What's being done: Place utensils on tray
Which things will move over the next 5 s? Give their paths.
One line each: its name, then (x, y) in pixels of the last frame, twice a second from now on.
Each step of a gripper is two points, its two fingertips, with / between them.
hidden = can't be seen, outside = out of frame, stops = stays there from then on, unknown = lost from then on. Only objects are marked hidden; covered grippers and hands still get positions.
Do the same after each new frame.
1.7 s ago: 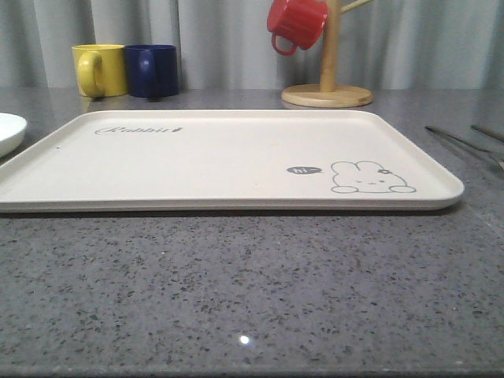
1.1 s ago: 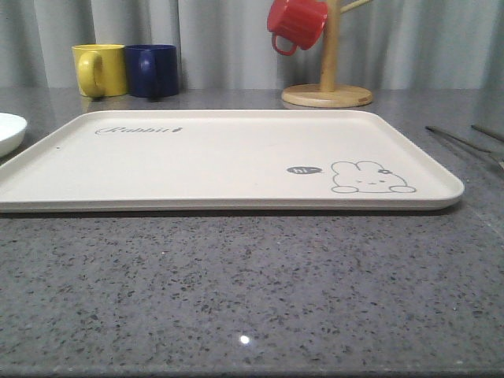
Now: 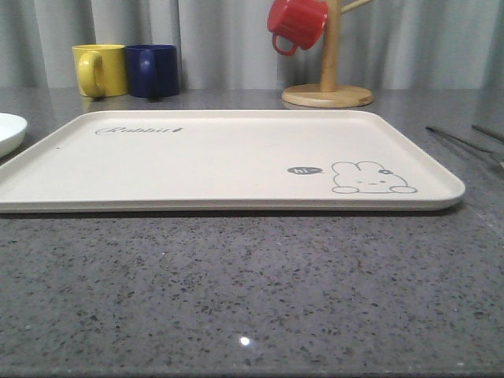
white plate: (11, 133) (11, 133) (11, 133) (12, 132) (15, 100) (63, 99) (125, 129) (132, 145) stops
robot's left gripper: outside outside outside outside outside outside (8, 36)/(10, 35) outside/(15, 29) outside outside outside

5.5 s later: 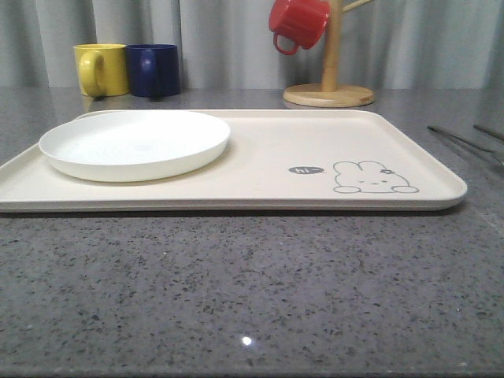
metal fork: (475, 146) (475, 146) (475, 146) (475, 146) (450, 111) (399, 101) (319, 142) (283, 158) stops
robot's right gripper: outside outside outside (451, 139)/(487, 140) (452, 125)/(457, 125) (335, 86)/(340, 86) (269, 124)/(274, 125) (253, 136)/(279, 142) (292, 61)/(338, 66) (461, 80)/outside outside

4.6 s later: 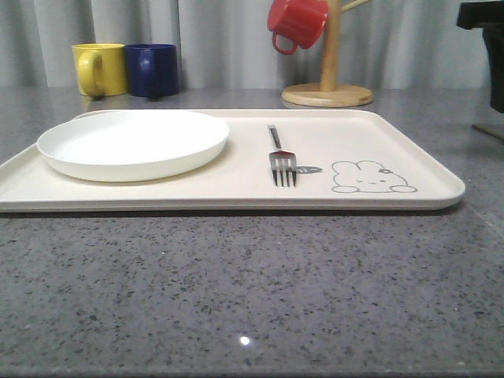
metal chopsticks: (490, 133) (490, 133) (488, 118) (407, 110) (369, 130) (346, 156) stops
metal spoon: hidden hidden hidden hidden hidden hidden hidden hidden hidden (471, 71) (416, 114)
robot's right gripper: (486, 93)/outside outside outside (403, 85)/(414, 87) (326, 127)/(338, 130) (317, 130)/(347, 139) (463, 77)/(501, 72) outside outside outside (379, 93)/(383, 94)

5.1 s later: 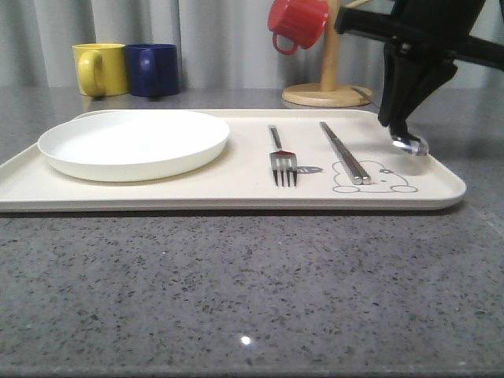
metal spoon: (398, 128) (390, 152) stops
robot's right gripper: (373, 110)/(377, 111) (369, 134)/(373, 135) (359, 110)/(385, 117) (479, 30)/(479, 30) outside outside outside outside outside outside outside

